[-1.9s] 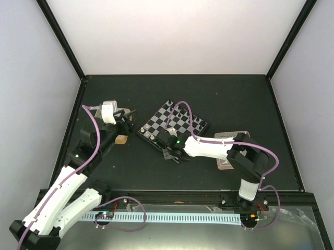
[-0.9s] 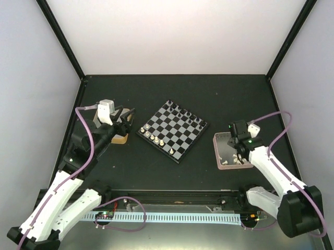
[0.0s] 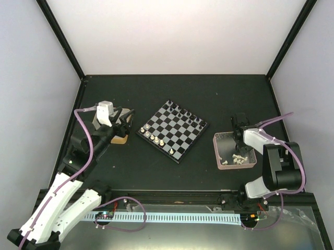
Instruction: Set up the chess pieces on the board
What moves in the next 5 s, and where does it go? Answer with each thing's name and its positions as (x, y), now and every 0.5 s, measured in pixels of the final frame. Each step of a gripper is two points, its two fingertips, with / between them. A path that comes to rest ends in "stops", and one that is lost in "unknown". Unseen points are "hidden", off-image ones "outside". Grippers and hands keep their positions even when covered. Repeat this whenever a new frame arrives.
left gripper: (121, 107)/(134, 110) (121, 107)/(134, 110) (122, 109)/(135, 111) (130, 112)/(142, 113) (129, 112)/(142, 113) (129, 112)/(141, 114) (129, 112)/(141, 114) (129, 112)/(141, 114) (128, 111)/(140, 113) (111, 112)/(125, 111) (109, 112)/(123, 111)
right gripper: (241, 153)/(245, 151) (241, 152)/(243, 150) (235, 144)/(238, 142) (206, 141)/(208, 139) (186, 143)/(187, 141) (177, 143)/(178, 141) (174, 143)/(175, 141) (174, 143)/(175, 141) (172, 141)/(173, 139) (157, 133)/(158, 131) (150, 132)/(152, 130)

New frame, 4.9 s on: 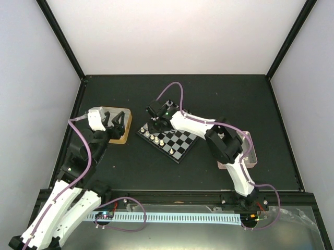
pink metal tin: (235, 150) (235, 150) (235, 150) (235, 150) (235, 150) (235, 150) (234, 145) stops
white chess rook: hidden hidden hidden hidden (240, 159) (240, 159) (238, 150) (238, 146) (239, 145) (242, 140) hidden
white chess pawn: hidden hidden hidden hidden (236, 156) (236, 156) (235, 147) (236, 144) (236, 143) (239, 139) hidden
left gripper: (109, 112)/(123, 111) (109, 112)/(123, 111) (109, 112)/(123, 111) (109, 112)/(124, 111) (112, 112)/(127, 112) (121, 112)/(135, 113) (130, 108)/(144, 109) (136, 102)/(149, 102) (136, 101)/(148, 100) (136, 103)/(149, 103) (137, 106)/(149, 106)
right gripper: (150, 132)/(152, 130) (150, 131)/(152, 129) (150, 131)/(153, 129) (150, 131)/(153, 129) (167, 130)/(169, 125) (207, 135)/(210, 130) (222, 132)/(225, 128) (225, 121)/(229, 117) (224, 120)/(228, 116) (221, 123)/(225, 119) (215, 133)/(219, 129)

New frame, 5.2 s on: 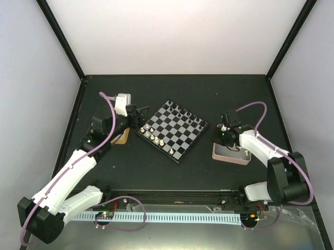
white chess rook: hidden hidden hidden hidden hidden (229, 137) (228, 138) (222, 139) (218, 142) stops
left gripper: (137, 106)/(149, 107) (138, 108)/(150, 109) (139, 108)/(151, 109) (140, 109)/(152, 110) (141, 109)/(152, 110) (141, 109)/(152, 110) (142, 110)/(153, 111) (168, 126)/(172, 132) (205, 141)/(208, 146) (218, 141)/(218, 144) (219, 141)/(219, 143)
right gripper: (212, 141)/(216, 135) (224, 139)/(228, 134) (228, 138)/(231, 134) (227, 138)/(231, 133) (227, 137)/(230, 132) (226, 136)/(230, 133) (227, 138)/(230, 135) (223, 140)/(223, 137) (219, 143)/(219, 139) stops

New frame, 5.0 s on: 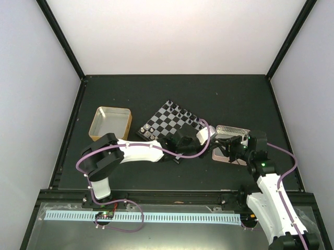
white chess rook: (217, 142) (218, 141) (218, 138) (207, 120) (198, 103) (197, 101) (196, 102) (195, 103) (184, 104) (146, 105) (129, 105)
white chess pawn: hidden hidden (220, 139) (210, 121) (203, 103) (201, 102) (200, 103) (199, 103) (196, 105) hidden hidden
left gripper: (219, 141)/(219, 143) (219, 140)/(219, 143) (217, 136)/(217, 140) (206, 119)/(206, 122) (195, 101)/(195, 104) (193, 100)/(193, 103) (193, 101)/(193, 104) (192, 102)/(192, 105) (182, 102)/(182, 105) (145, 104)/(147, 106) (127, 105)/(130, 106)
right gripper: (218, 143)/(217, 139) (218, 145)/(218, 138) (219, 141)/(217, 127) (217, 122)/(218, 111) (204, 108)/(211, 103) (201, 106)/(207, 101) (200, 105)/(204, 100) (199, 104)/(200, 101) (196, 106)/(197, 103) (179, 135)/(180, 132) (160, 130)/(161, 128)

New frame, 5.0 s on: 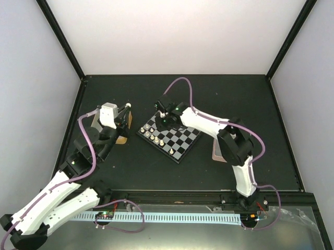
left gripper: (126, 105)/(129, 106) (125, 107)/(128, 108) (123, 106)/(126, 107) (123, 106)/(126, 107) (124, 106)/(127, 107) (139, 113)/(142, 114) (168, 128)/(170, 131) (173, 137)/(176, 138) stops
right gripper: (159, 130)/(160, 128) (156, 132)/(158, 130) (156, 133)/(158, 131) (155, 134)/(159, 131) (155, 132)/(159, 129) (167, 129)/(171, 126) (198, 131)/(200, 126) (206, 135)/(208, 130) stops

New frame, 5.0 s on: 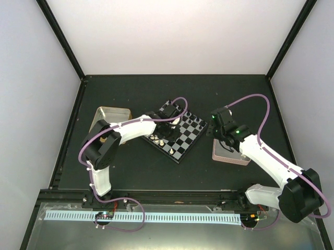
left gripper: (172, 140)/(175, 141) (175, 153)/(178, 151) (175, 156)/(179, 153) (175, 155)/(181, 151) (173, 152)/(180, 147) (165, 133)/(167, 139) (156, 114)/(155, 130) (155, 113)/(153, 128) stops
right gripper: (207, 135)/(209, 131) (213, 137)/(216, 132) (214, 137)/(218, 133) (215, 137)/(218, 133) (217, 137)/(220, 132) (224, 138)/(227, 133) (230, 138)/(234, 134) (232, 138)/(236, 134) (232, 138)/(236, 135) (231, 138)/(234, 136) (230, 137)/(232, 135)

